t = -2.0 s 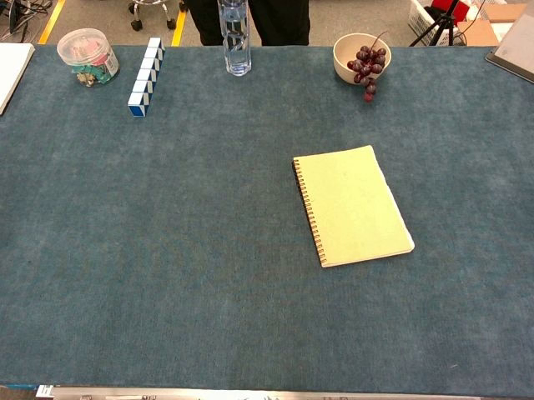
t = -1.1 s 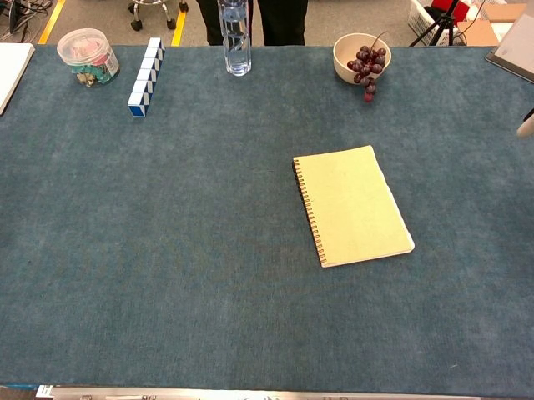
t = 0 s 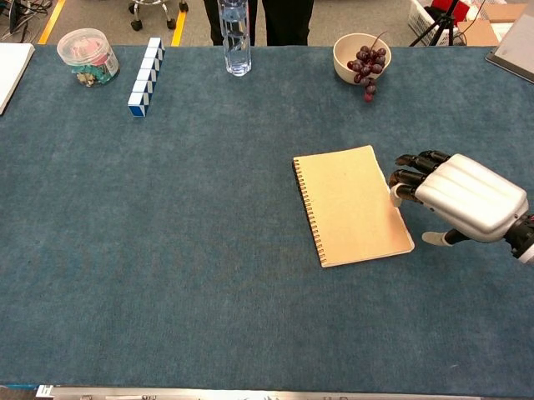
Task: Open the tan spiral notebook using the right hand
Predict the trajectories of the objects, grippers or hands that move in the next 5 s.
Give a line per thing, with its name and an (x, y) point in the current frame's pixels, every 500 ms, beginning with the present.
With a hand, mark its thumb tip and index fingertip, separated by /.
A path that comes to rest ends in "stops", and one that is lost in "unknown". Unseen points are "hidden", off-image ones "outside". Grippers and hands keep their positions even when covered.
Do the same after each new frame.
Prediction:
tan spiral notebook: (352, 206) (352, 206) (345, 203) (338, 199) (336, 197) (339, 197) (363, 190) (362, 189) (404, 182) (390, 184) (362, 179)
five-fingered robot hand: (425, 238)/(395, 203) (420, 245)/(392, 212) (406, 243)/(380, 213) (395, 232)/(375, 216) (389, 226)/(379, 218) (395, 215)/(388, 208) (419, 184)/(412, 180) (406, 177)/(402, 175) (461, 167)/(454, 165) (425, 174)/(418, 172) (336, 183)/(329, 184)

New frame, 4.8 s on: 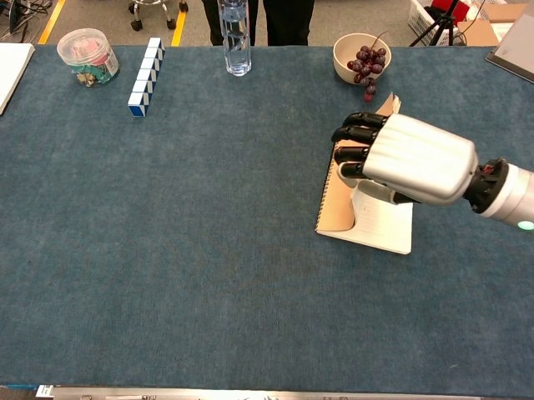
tan spiral notebook: (368, 181) (350, 175) (332, 174) stops
five-fingered robot hand: (359, 185)/(352, 185) (291, 180)/(284, 181) (253, 190)/(244, 189) (242, 207)/(232, 207) (270, 187)/(204, 150) (316, 165)/(249, 112) (322, 177)/(257, 129) (303, 190)/(236, 148) (306, 179)/(237, 130) (365, 134)/(303, 60) (442, 137)/(394, 53)

